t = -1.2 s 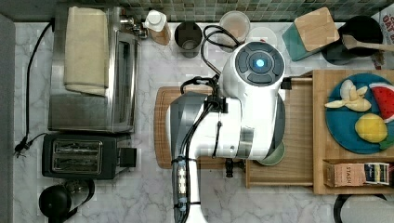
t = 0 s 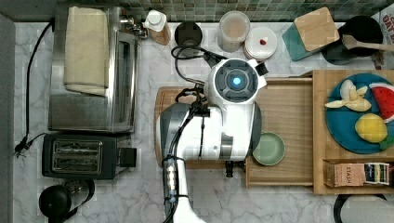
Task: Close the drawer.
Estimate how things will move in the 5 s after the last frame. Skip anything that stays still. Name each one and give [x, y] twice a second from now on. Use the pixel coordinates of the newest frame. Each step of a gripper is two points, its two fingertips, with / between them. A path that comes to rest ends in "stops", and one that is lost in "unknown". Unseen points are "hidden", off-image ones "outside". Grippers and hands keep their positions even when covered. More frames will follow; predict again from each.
wooden drawer with black handle: [277, 131] [277, 131] [277, 131] [277, 131] [277, 131] [277, 131] [277, 131] [290, 131] [312, 131] [339, 131] [343, 131]
small green bowl: [268, 148] [268, 148] [268, 148] [268, 148] [268, 148] [268, 148] [268, 148] [282, 149] [289, 149] hidden hidden
gripper: [219, 96]/[214, 94] [202, 109]/[196, 109] [193, 112]/[187, 113] [201, 117]/[196, 117] [203, 120]/[198, 120] [205, 122]/[200, 122] [217, 124]/[212, 124] [234, 126]/[229, 127] [258, 126]/[254, 126] [294, 126]/[289, 126] [294, 126]/[289, 126]

